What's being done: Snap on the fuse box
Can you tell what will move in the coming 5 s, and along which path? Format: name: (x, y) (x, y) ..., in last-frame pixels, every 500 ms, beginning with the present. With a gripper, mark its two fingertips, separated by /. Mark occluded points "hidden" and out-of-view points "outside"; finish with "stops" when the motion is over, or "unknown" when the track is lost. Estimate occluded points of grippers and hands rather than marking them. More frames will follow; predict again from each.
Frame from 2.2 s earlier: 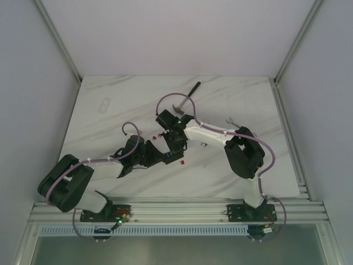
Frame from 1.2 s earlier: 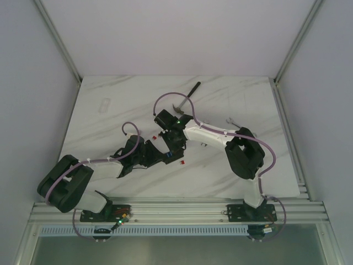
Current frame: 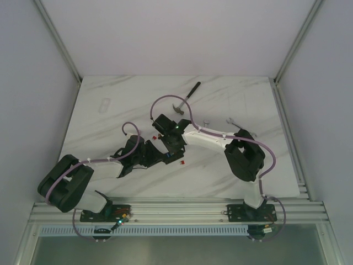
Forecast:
red blade fuse: (182, 162) (182, 162) hidden (182, 162) (182, 162) (182, 162) hidden hidden hidden (188, 156) (189, 156)
left gripper: (164, 155)/(162, 161) (162, 155)/(158, 161) (160, 155)/(154, 160) (159, 156)/(154, 161) (160, 154)/(156, 158) (162, 150)/(157, 154) (159, 153)/(154, 157) (158, 155)/(151, 160) stops
right gripper: (173, 153)/(176, 152) (173, 156)/(177, 154) (177, 161)/(182, 160) (179, 163)/(185, 161) (180, 161)/(186, 159) (183, 159)/(187, 158) (181, 165)/(187, 163) (181, 167)/(188, 165) (184, 160)/(191, 159) (185, 154)/(192, 153) (183, 153)/(191, 152)

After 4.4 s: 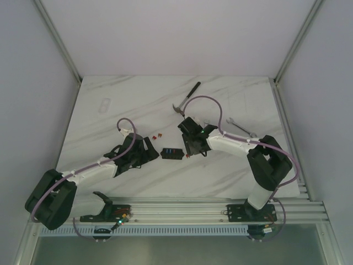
red blade fuse: (188, 156) (188, 156) (189, 156) (189, 156) (188, 153) (185, 149) hidden hidden hidden hidden (172, 140)
left gripper: (159, 155)/(148, 161) (160, 155)/(148, 161) (160, 155)/(149, 161) (160, 155)/(149, 161) (162, 153)/(153, 159) (166, 148)/(159, 157) (169, 144)/(163, 154) (171, 140)/(167, 152) (170, 139)/(167, 146) (168, 138)/(167, 140) (171, 140)/(170, 143)
right gripper: (187, 155)/(194, 155) (183, 153)/(191, 152) (183, 155)/(191, 153) (185, 155)/(192, 155) (185, 152)/(190, 152) (180, 146)/(184, 147) (173, 141)/(179, 143) (168, 137)/(174, 140) (167, 136)/(174, 141) (167, 136)/(175, 141) (176, 142)/(180, 136)

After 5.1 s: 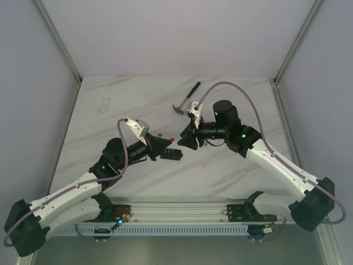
red blade fuse: (172, 140) (178, 148) (178, 149) (178, 149) hidden hidden hidden (181, 151) hidden hidden hidden
left gripper: (172, 141)/(170, 143) (180, 151)/(179, 155) (178, 149)/(179, 155) (172, 145)/(173, 153) (167, 146)/(163, 152) (169, 150)/(164, 154) (171, 153)/(167, 159) stops
right gripper: (178, 143)/(181, 135) (179, 150)/(179, 143) (178, 150)/(179, 147) (179, 148)/(180, 145) (181, 146)/(183, 144) (183, 149)/(186, 149) (182, 150)/(185, 150) (180, 151)/(183, 150) stops

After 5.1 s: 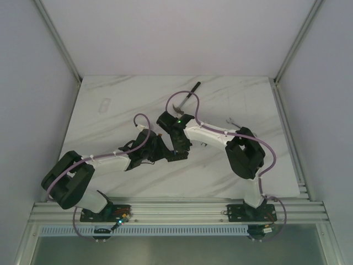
left gripper: (170, 152)/(167, 157) (170, 152)/(167, 157) (170, 152)/(167, 157) (170, 152)/(167, 157) (170, 152)/(167, 157) (169, 152)/(166, 157) (169, 152)/(166, 157) (169, 152)/(166, 157) (169, 152)/(166, 157) (164, 145)/(160, 151) (158, 137)/(153, 142)
right gripper: (179, 153)/(182, 152) (179, 153)/(182, 153) (179, 153)/(182, 153) (179, 153)/(182, 153) (179, 153)/(182, 152) (180, 152)/(183, 151) (180, 151)/(183, 151) (180, 151)/(183, 151) (180, 151)/(183, 151) (180, 149)/(185, 147) (180, 146)/(187, 143)

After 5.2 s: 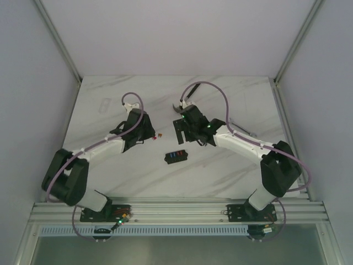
left gripper: (155, 133)/(150, 138) (157, 137)/(152, 139) (157, 140)/(153, 142) (157, 141)/(153, 145) (156, 141)/(154, 145) (157, 142)/(153, 148) (152, 142)/(146, 148) (148, 142)/(139, 149) (149, 142)/(139, 149) (152, 142)/(141, 149) (155, 140)/(143, 148)
right gripper: (180, 144)/(188, 141) (182, 144)/(192, 141) (183, 144)/(193, 142) (184, 145)/(194, 143) (185, 147)/(195, 145) (182, 145)/(191, 142) (170, 140)/(178, 137) (160, 143)/(166, 140) (166, 141)/(170, 140) (178, 140)/(181, 141) (179, 142)/(183, 144)

